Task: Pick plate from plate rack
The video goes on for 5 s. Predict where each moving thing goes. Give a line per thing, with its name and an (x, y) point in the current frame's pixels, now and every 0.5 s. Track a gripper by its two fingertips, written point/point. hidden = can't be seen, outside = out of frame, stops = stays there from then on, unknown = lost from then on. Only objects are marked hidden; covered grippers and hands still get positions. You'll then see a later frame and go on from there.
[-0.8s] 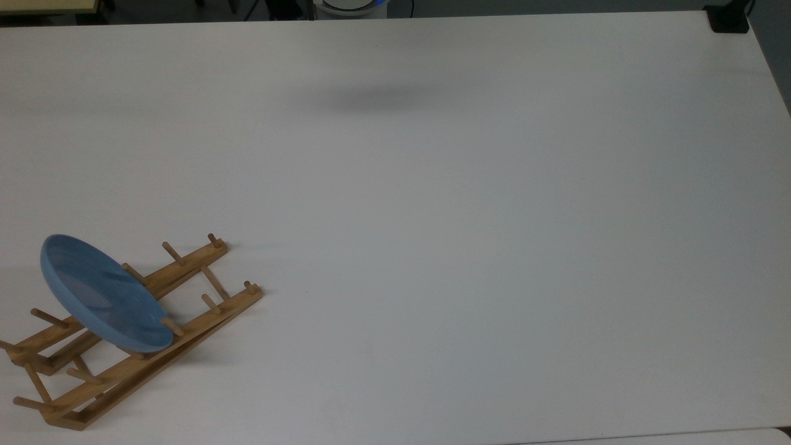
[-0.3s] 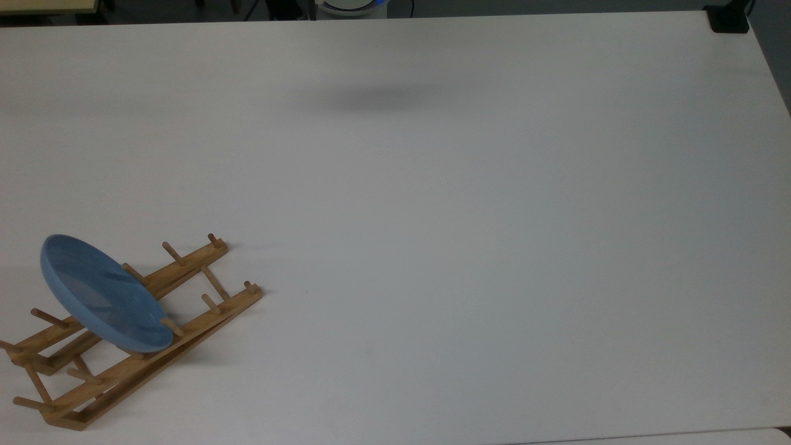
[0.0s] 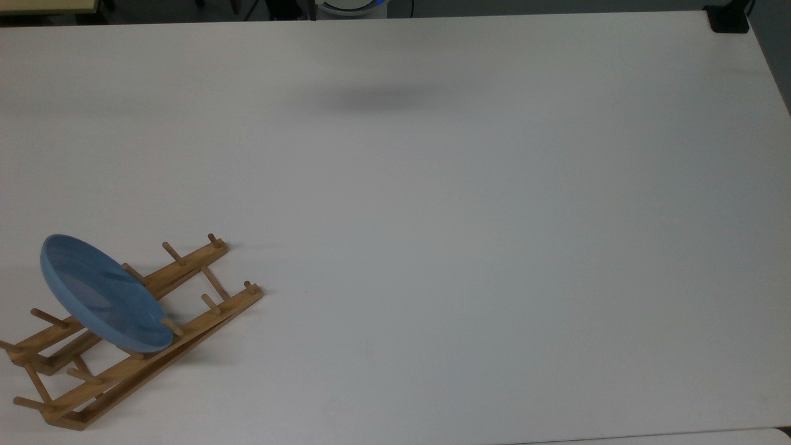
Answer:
blue plate: (107, 293) (107, 293) (107, 293) (107, 293) (108, 293) (109, 294) (86, 278) (54, 258) (115, 259) (227, 225) (316, 143)
black robot gripper: (235, 12)/(313, 20) (212, 28)/(291, 37) (106, 105)/(186, 119) (59, 175)/(121, 187) (30, 236)/(65, 245) (38, 244)/(55, 248) (13, 235)/(20, 238) (0, 211)/(2, 214) (50, 213)/(55, 215) (152, 197)/(160, 197) (252, 158)/(259, 155)

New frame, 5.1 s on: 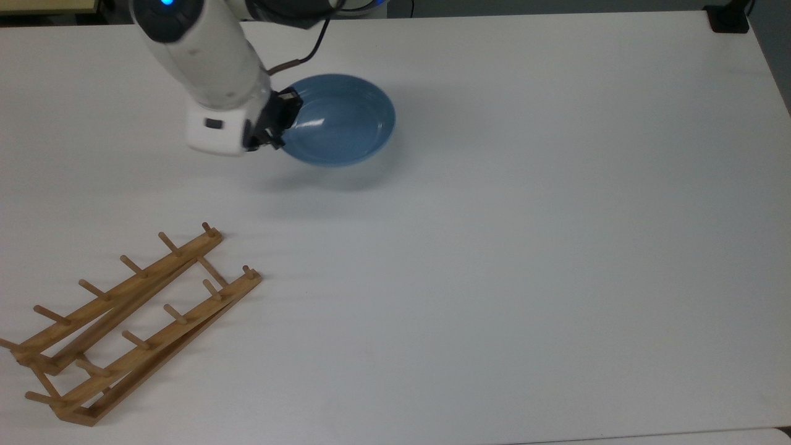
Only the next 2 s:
black robot gripper: (276, 147)/(283, 143) (294, 147)/(301, 143) (280, 150)/(314, 139) (282, 128)/(346, 113) (278, 47)/(355, 54)

